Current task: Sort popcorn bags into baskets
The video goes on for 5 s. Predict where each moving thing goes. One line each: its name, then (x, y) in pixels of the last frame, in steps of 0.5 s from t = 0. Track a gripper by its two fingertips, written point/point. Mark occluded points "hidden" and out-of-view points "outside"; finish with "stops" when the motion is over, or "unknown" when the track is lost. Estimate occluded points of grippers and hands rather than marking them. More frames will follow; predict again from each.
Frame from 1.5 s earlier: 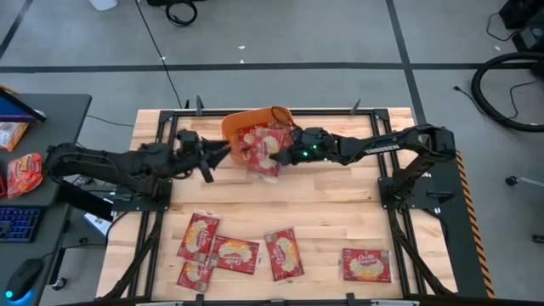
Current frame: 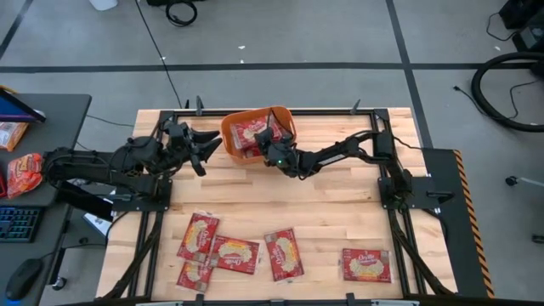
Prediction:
red popcorn bag: (198, 237) (198, 237) (198, 237) (198, 237) (198, 237) (198, 237) (198, 237) (198, 237) (215, 221) (233, 207) (253, 202)
robot's left gripper: (220, 133)/(223, 139) (222, 136)/(224, 142) (223, 141)/(226, 147) (226, 151)/(226, 156) (226, 169)/(226, 174) (203, 204)/(205, 209) (199, 216)/(202, 222) (201, 222)/(203, 230) (236, 199)/(239, 207) (215, 211)/(216, 219) (231, 204)/(233, 211)
robot's right gripper: (255, 133)/(255, 135) (254, 132)/(255, 134) (250, 134)/(252, 142) (246, 136)/(250, 142) (250, 137)/(255, 139) (247, 166)/(249, 164) (253, 189)/(256, 185) (258, 183)/(261, 179) (260, 168)/(262, 164) stops

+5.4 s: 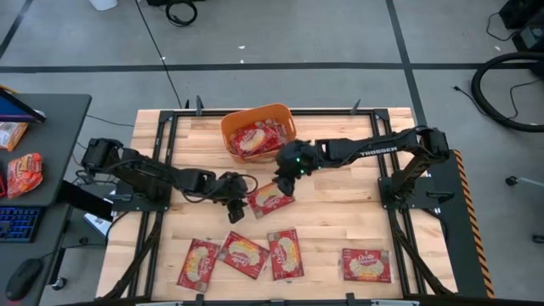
red popcorn bag: (269, 198) (270, 198) (271, 197) (269, 198) (269, 197) (268, 185) (255, 148) (254, 142) (255, 140) stops
robot's left gripper: (245, 198)/(248, 205) (248, 187)/(251, 194) (252, 192)/(254, 197) (248, 192)/(251, 197) (242, 200)/(244, 205) (237, 182)/(238, 188) (230, 158)/(231, 164) (229, 159)/(230, 164) (218, 176)/(220, 181) (223, 199)/(223, 206) (223, 226)/(224, 233)
robot's right gripper: (272, 180)/(275, 173) (281, 200)/(278, 186) (277, 214)/(273, 203) (277, 212)/(273, 203) (277, 209)/(275, 205) (273, 198)/(273, 197) (260, 153)/(260, 152) (263, 135)/(263, 130) (256, 151)/(257, 143) (265, 206)/(264, 201) (304, 244)/(304, 238)

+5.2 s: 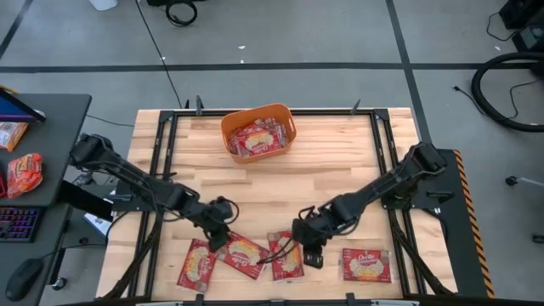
red popcorn bag: (286, 254) (286, 254) (286, 254) (286, 254) (281, 247) (266, 199) (265, 147) (267, 129) (267, 132) stops
robot's left gripper: (230, 232)/(232, 239) (247, 241)/(249, 247) (251, 233)/(254, 239) (246, 244)/(248, 252) (247, 244)/(248, 251) (247, 231)/(247, 238) (248, 224)/(249, 231) (252, 217)/(253, 223) (241, 229)/(241, 236) (228, 240)/(229, 247) (224, 252)/(226, 259)
robot's right gripper: (304, 255)/(305, 248) (303, 253)/(307, 248) (297, 253)/(302, 249) (294, 251)/(298, 248) (294, 245)/(294, 245) (277, 201)/(277, 201) (272, 140)/(272, 140) (271, 132)/(273, 134) (265, 140)/(267, 140) (271, 204)/(272, 201) (328, 261)/(329, 254)

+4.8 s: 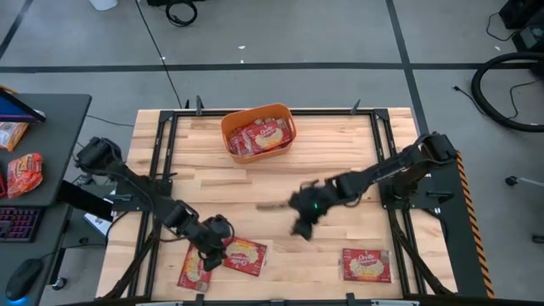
red popcorn bag: (366, 265) (366, 265) (366, 262) (305, 230) (283, 217) (274, 211) (270, 209) (269, 209) (268, 193) (267, 168) (267, 143)
robot's left gripper: (225, 250)/(227, 258) (224, 252)/(226, 259) (224, 252)/(227, 259) (226, 250)/(228, 257) (237, 227)/(241, 234) (247, 212)/(252, 218) (248, 212)/(252, 218) (249, 214)/(254, 220) (249, 218)/(253, 224) (247, 223)/(248, 230) (245, 220)/(246, 227)
robot's right gripper: (291, 236)/(293, 230) (366, 276)/(365, 268) (368, 263)/(370, 255) (305, 228)/(309, 223) (286, 213)/(289, 207) (293, 206)/(299, 201) (291, 206)/(299, 202) (276, 211)/(283, 207) (277, 209)/(280, 207) (275, 191)/(276, 190) (277, 140)/(278, 140)

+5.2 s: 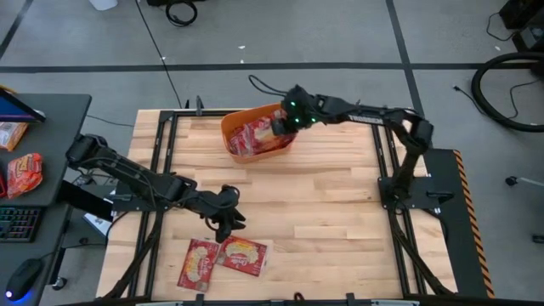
red popcorn bag: (267, 133) (261, 135) (258, 137) stops
red popcorn bag: (241, 255) (241, 255) (241, 255) (241, 255) (241, 255) (252, 246) (259, 235) (259, 235) (260, 235) (260, 234) (261, 231)
robot's left gripper: (245, 220)/(246, 227) (240, 223)/(241, 229) (230, 231)/(231, 237) (219, 249)/(221, 256) (222, 255)/(225, 261) (216, 261)/(219, 267) (230, 245)/(232, 252) (239, 231)/(242, 243) (243, 227)/(246, 239) stops
robot's right gripper: (274, 133)/(275, 132) (276, 122)/(283, 119) (267, 157)/(271, 151) (257, 236)/(257, 226) (266, 262)/(266, 252) (267, 256)/(265, 246) (276, 231)/(274, 222) (267, 254)/(265, 244) (269, 256)/(266, 248) (270, 247)/(266, 240) (268, 240)/(267, 238)

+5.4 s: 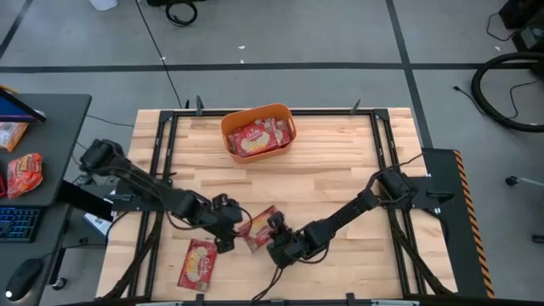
red popcorn bag: (261, 228) (260, 184) (256, 149) (255, 135) stops
red popcorn bag: (198, 265) (198, 265) (198, 265) (198, 265) (198, 265) (198, 265) (198, 265) (213, 258) (250, 241) (271, 231) (271, 231)
robot's left gripper: (237, 222)/(240, 235) (229, 220)/(231, 233) (225, 225)/(227, 239) (226, 223)/(228, 237) (226, 225)/(228, 238) (221, 236)/(224, 248) (207, 257)/(209, 270) (208, 266)/(210, 280) (260, 245)/(264, 257) (254, 236)/(256, 248) (257, 226)/(259, 239)
robot's right gripper: (270, 234)/(269, 233) (265, 187)/(265, 186) (260, 147)/(260, 146) (263, 142)/(262, 137) (263, 142)/(262, 133) (272, 155)/(274, 145) (273, 183)/(276, 173) (264, 217)/(266, 207) (277, 231)/(279, 221) (283, 242)/(288, 236) (284, 233)/(291, 229)

